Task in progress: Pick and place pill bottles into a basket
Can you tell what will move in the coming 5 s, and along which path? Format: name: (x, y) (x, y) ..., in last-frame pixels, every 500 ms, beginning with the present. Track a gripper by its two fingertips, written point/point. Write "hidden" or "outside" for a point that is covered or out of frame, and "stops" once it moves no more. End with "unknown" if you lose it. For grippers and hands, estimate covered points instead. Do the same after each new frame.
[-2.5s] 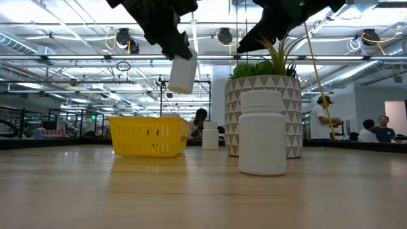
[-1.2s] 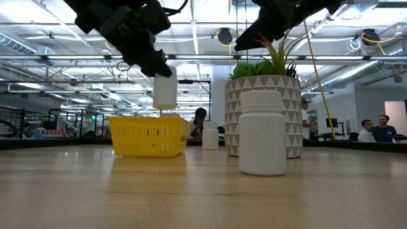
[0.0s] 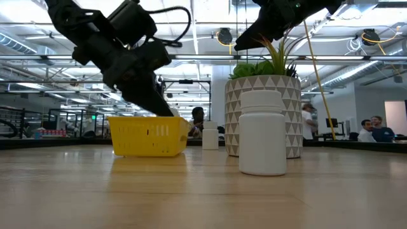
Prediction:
robot's left gripper: (178, 118)/(174, 116) (181, 123)/(177, 121) (187, 111)/(183, 107) (167, 64)/(162, 57) (150, 64)/(145, 56) (149, 64)/(142, 55) (149, 64)/(141, 54) (149, 61)/(141, 51) (150, 59)/(142, 49) stops
robot's right gripper: (235, 43)/(234, 50) (236, 44)/(235, 50) (238, 47)/(236, 53) (235, 50)/(235, 55) (242, 78)/(244, 81) (240, 120)/(238, 122) (229, 121)/(227, 125) (224, 131)/(224, 134) (219, 139)/(219, 141) (216, 137)/(216, 140) (214, 138)/(213, 140)

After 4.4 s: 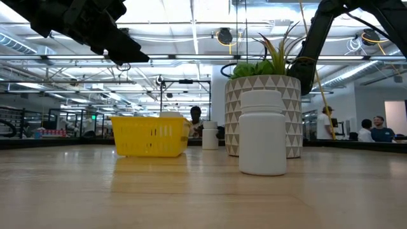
robot's left gripper: (150, 59)/(142, 49) (151, 58)/(143, 47) (152, 56)/(144, 45) (152, 55)/(144, 44) (152, 54)/(144, 43) (153, 53)/(145, 42) (153, 53)/(145, 42) (152, 63)/(148, 57) (155, 82)/(153, 81) (178, 98)/(178, 101) (180, 108)/(178, 109)
robot's right gripper: (217, 137)/(216, 140) (214, 138)/(213, 141) (210, 138)/(209, 140) (213, 145)/(213, 148) (209, 139)/(208, 143) (210, 141)/(209, 144) (208, 141)/(209, 144) (214, 144)/(214, 148) (237, 117)/(237, 123) (254, 93)/(252, 102) (256, 92)/(251, 101)

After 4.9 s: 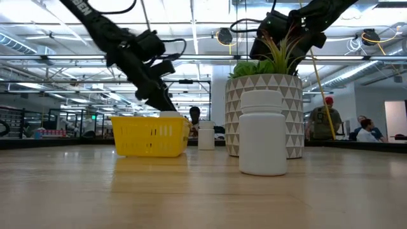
white pill bottle: (206, 135) (206, 135) (206, 135) (206, 135) (206, 135) (192, 108) (175, 74) (165, 73) (158, 94) (151, 114) (148, 126)
robot's left gripper: (177, 112)/(175, 115) (192, 105)/(188, 104) (205, 114)/(201, 113) (208, 124)/(205, 124) (210, 127)/(208, 127) (207, 113)/(205, 113) (184, 59)/(181, 56) (163, 73)/(159, 71) (160, 97)/(156, 95) (154, 110)/(150, 109) (154, 117)/(150, 116)

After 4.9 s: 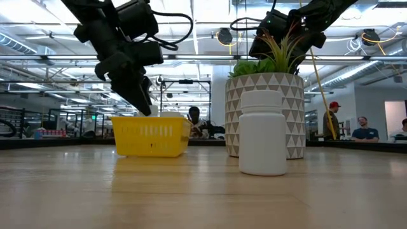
white pill bottle: (148, 125) (148, 130) (148, 134) stops
robot's left gripper: (154, 115)/(151, 114) (158, 123)/(155, 123) (162, 120)/(157, 119) (165, 99)/(160, 96) (151, 62)/(144, 55) (130, 63)/(121, 55) stops
robot's right gripper: (255, 92)/(250, 100) (255, 92)/(250, 100) (256, 93)/(251, 100) (257, 93)/(252, 101) (258, 87)/(254, 91) (305, 64)/(299, 76) (359, 18)/(339, 50) outside/(341, 41) (347, 29)/(310, 61) (335, 60)/(310, 75) (390, 47)/(353, 71)

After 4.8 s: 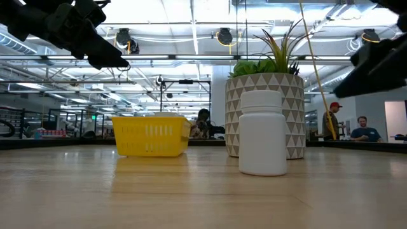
white pill bottle: hidden hidden hidden hidden hidden hidden hidden hidden (324, 31) (272, 23) (242, 0)
robot's right gripper: (368, 77)/(336, 93) outside outside outside outside outside outside outside (362, 62)/(333, 81) (266, 42)/(256, 54) outside

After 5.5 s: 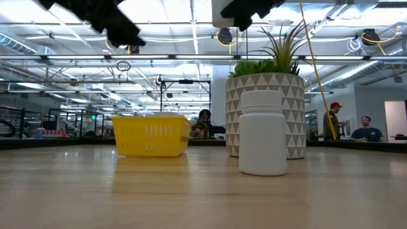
white pill bottle: (223, 6) (202, 21) (199, 18) (193, 24) (189, 36) (188, 34) (186, 37) stops
robot's left gripper: (145, 46)/(140, 34) (170, 15)/(164, 1) (182, 18)/(177, 6) (183, 23)/(178, 12) (190, 35)/(185, 26) (190, 34)/(184, 25) (193, 33)/(187, 21) (192, 39)/(186, 29) (193, 40)/(187, 31) (191, 34)/(185, 24) (191, 35)/(186, 26)
robot's right gripper: (220, 15)/(216, 23) (197, 29)/(194, 36) (195, 27)/(192, 34) (189, 36)/(186, 43) (185, 44)/(182, 51) (183, 43)/(180, 51) stops

